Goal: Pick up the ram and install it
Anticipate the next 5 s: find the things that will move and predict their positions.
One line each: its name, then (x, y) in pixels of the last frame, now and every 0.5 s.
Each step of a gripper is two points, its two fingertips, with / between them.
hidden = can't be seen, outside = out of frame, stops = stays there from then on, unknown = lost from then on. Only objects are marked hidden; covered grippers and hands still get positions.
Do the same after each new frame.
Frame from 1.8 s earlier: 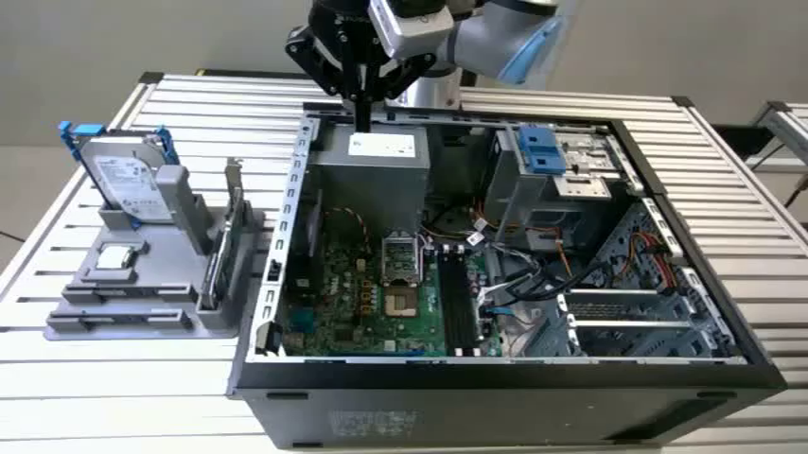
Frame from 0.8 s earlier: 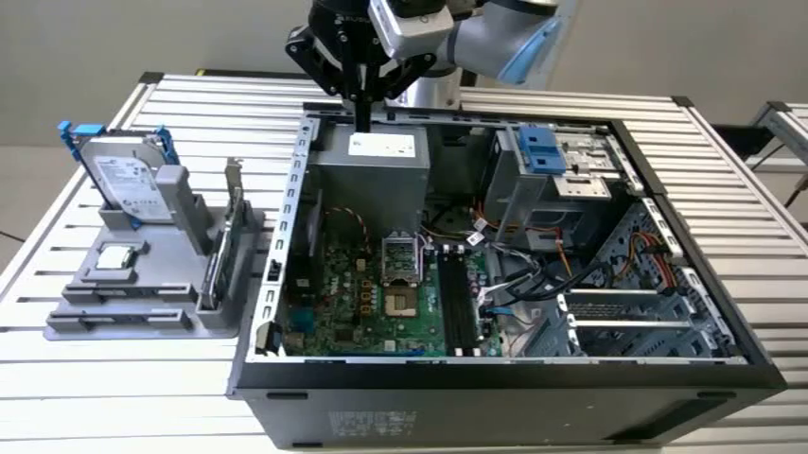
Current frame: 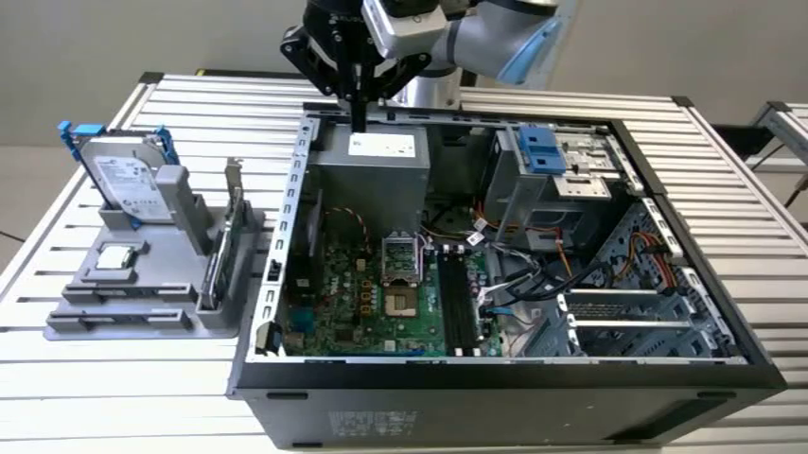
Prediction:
gripper: (360, 127)/(360, 127) (354, 127)/(354, 127) (349, 126)/(349, 126) (345, 126)/(345, 126) (340, 126)/(340, 126) (334, 126)/(334, 126) (328, 126)/(328, 126) (321, 126)/(321, 126) (315, 125)/(315, 125) (308, 125)/(308, 125) (301, 125)/(301, 125)

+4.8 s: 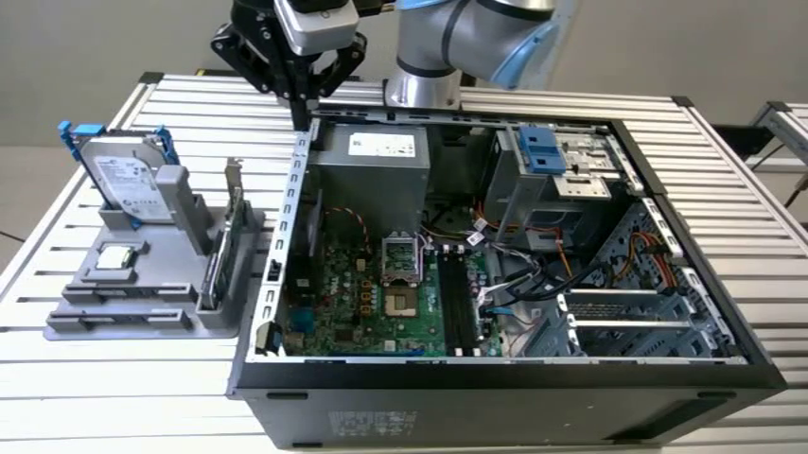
gripper: (304, 125)/(304, 125) (297, 125)/(297, 125) (289, 125)/(289, 125) (282, 125)/(282, 125) (275, 124)/(275, 124) (268, 124)/(268, 124) (263, 124)/(263, 124) (257, 124)/(257, 124) (252, 124)/(252, 124) (247, 124)/(247, 124) (244, 123)/(244, 123)

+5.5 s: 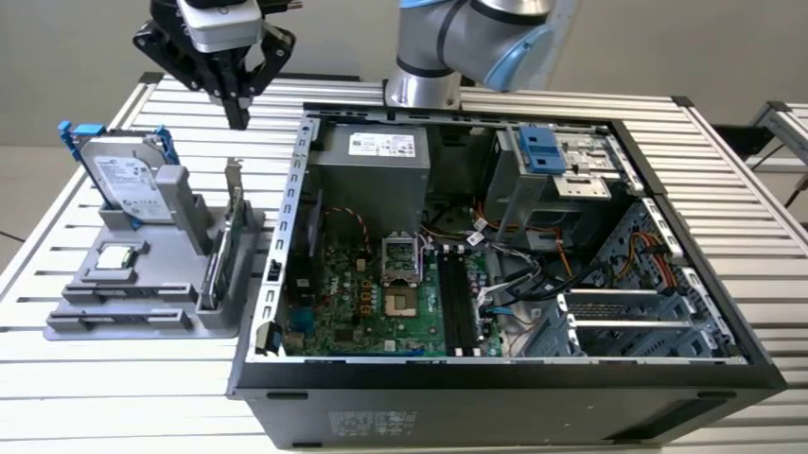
gripper: (241, 123)/(241, 123) (238, 123)/(238, 123) (236, 123)/(236, 123) (235, 123)/(235, 123) (233, 123)/(233, 123) (232, 123)/(232, 123) (231, 123)/(231, 123) (229, 123)/(229, 123) (225, 123)/(225, 123) stops

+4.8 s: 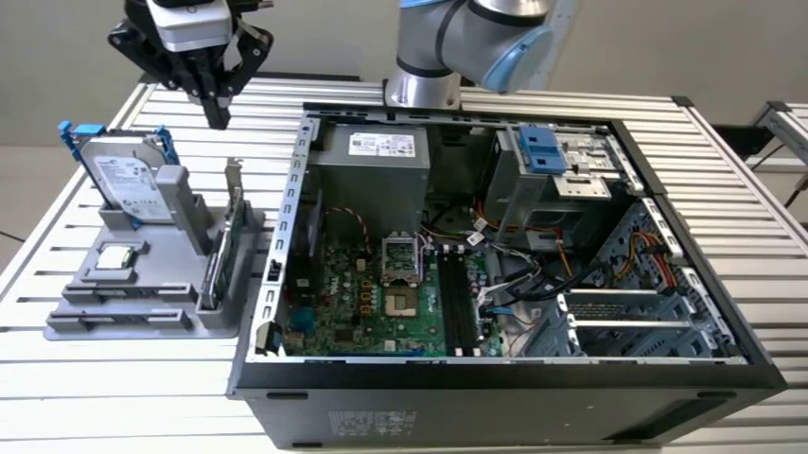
gripper: (220, 123)/(220, 123) (218, 123)/(218, 123) (216, 123)/(216, 123) (212, 123)/(212, 123) (204, 122)/(204, 122) (197, 122)/(197, 122) (192, 122)/(192, 122) (188, 122)/(188, 122) (185, 122)/(185, 122) (182, 122)/(182, 122) (178, 122)/(178, 122)

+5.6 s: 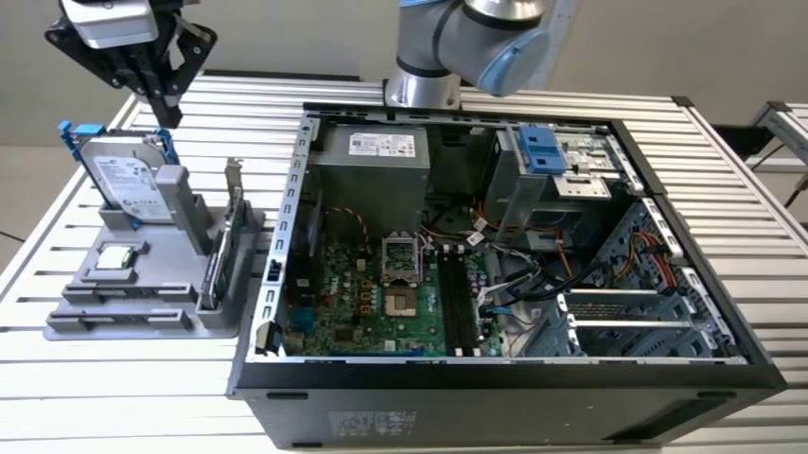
gripper: (171, 121)/(171, 121) (162, 121)/(162, 121) (152, 121)/(152, 121) (142, 121)/(142, 121) (133, 120)/(133, 120) (123, 120)/(123, 120) (115, 120)/(115, 120) (109, 120)/(109, 120) (102, 119)/(102, 119) (95, 119)/(95, 119) (88, 119)/(88, 119)

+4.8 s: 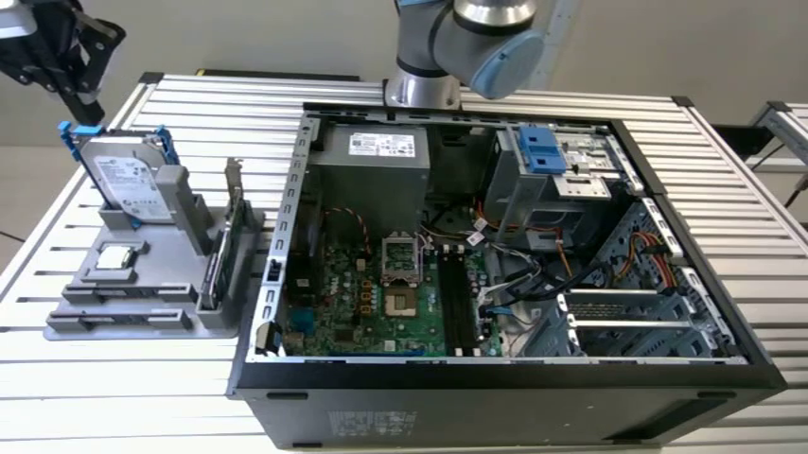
gripper: (90, 119)/(90, 119) (84, 119)/(84, 119) (83, 119)/(83, 119) (82, 120)/(82, 120) (80, 122)/(80, 122) (76, 125)/(76, 125) (72, 128)/(72, 128) (69, 130)/(69, 130) (67, 134)/(67, 134) (63, 138)/(63, 138) (60, 142)/(60, 142)

